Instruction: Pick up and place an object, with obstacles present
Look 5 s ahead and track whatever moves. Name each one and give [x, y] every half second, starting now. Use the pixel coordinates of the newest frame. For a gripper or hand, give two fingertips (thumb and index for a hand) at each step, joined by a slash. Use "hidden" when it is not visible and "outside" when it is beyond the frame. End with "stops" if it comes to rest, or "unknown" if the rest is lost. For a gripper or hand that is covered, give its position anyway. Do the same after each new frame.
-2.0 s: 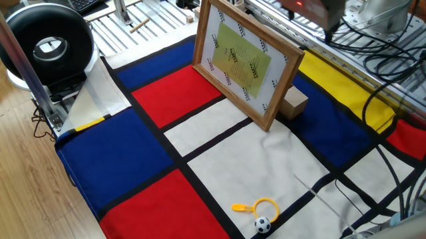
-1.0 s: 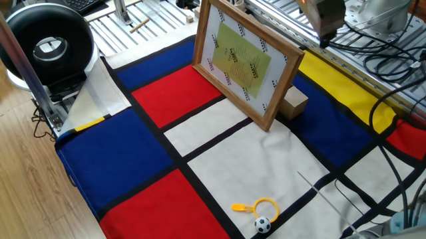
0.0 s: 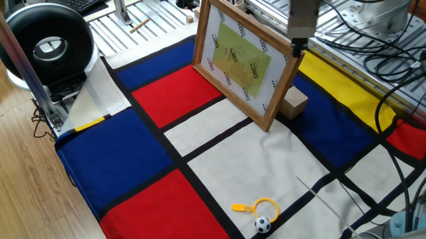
human hand: outside outside outside outside outside outside outside outside outside [143, 2]/[158, 4] [173, 4]/[181, 20]
gripper: [296, 49]/[298, 13] [268, 42]/[279, 13] [253, 44]/[263, 24] [256, 34]/[257, 33] [252, 39]/[259, 27] [255, 31]/[256, 30] [250, 44]/[260, 26] [238, 22]/[240, 20] [200, 16]/[209, 7] [186, 12]/[192, 4] [180, 10]/outside

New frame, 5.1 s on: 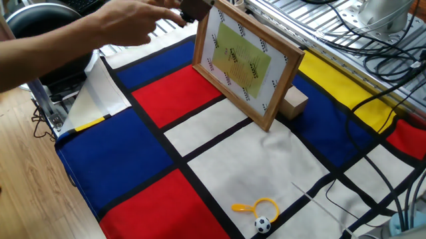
human hand: [178, 5]/[186, 23] [174, 11]/[184, 20] [161, 18]/[170, 10] outside outside outside outside outside outside outside outside
gripper: [180, 10]/outside [179, 10]/outside [185, 25]/[192, 12] [194, 29]/[195, 27] [196, 29]/[198, 28] [225, 42]/[226, 40] [273, 39]/[273, 37] [310, 28]/[309, 26] [331, 22]/[329, 20] [314, 21]/[313, 19] [303, 15]/[301, 13]

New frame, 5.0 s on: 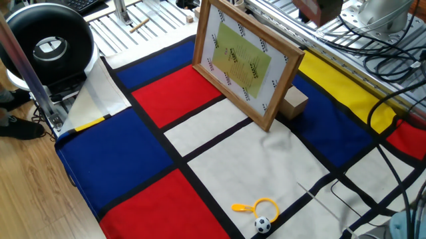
gripper: [304, 13]/[302, 11] [311, 9]/[309, 7] [319, 13]/[317, 11] [322, 14]/[320, 12] [319, 6]/[317, 4] [334, 5]/[331, 3] [340, 14]/[338, 12] [343, 22]/[341, 20] [339, 31]/[337, 29] [339, 36]/[337, 35] [327, 46]/[325, 45]

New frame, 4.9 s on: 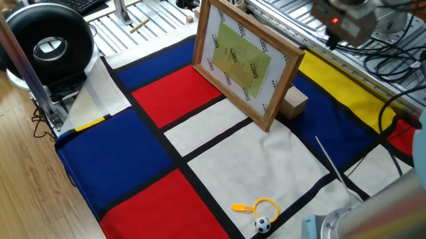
gripper: [330, 44]/[328, 42] [312, 63]/[310, 62] [309, 70]/[307, 68] [318, 65]/[317, 63] [316, 71]/[315, 69] [310, 67]/[309, 65] [308, 71]/[299, 60] [312, 81]/[296, 66] [319, 90]/[296, 71] [316, 95]/[292, 77] [312, 97]/[289, 80]

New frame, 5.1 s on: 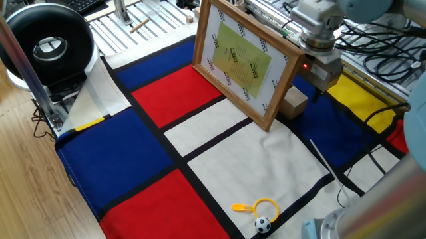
gripper: [312, 98]/[289, 80] [310, 99]/[287, 81] [310, 100]/[287, 82] [310, 99]/[288, 81] [311, 100]/[288, 82] [309, 102]/[287, 83] [309, 102]/[287, 84] [308, 104]/[286, 85] [307, 106]/[285, 87] [307, 107]/[285, 88] [304, 107]/[285, 91]

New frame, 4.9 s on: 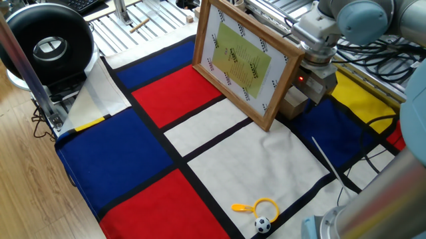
wooden cube: [292, 102] [292, 102] [292, 102] [293, 104] [296, 103] [300, 102] [305, 98] [310, 92] [316, 86] [318, 83] [319, 82]
gripper: [305, 108]/[284, 89] [302, 107]/[286, 93] [296, 102]/[291, 98] [295, 102]/[293, 101] [298, 102]/[296, 101] [304, 97]/[302, 96] [309, 93]/[307, 91] [316, 85]/[314, 84] [321, 79]/[319, 77] [322, 76]/[320, 74] [325, 74]/[323, 73]

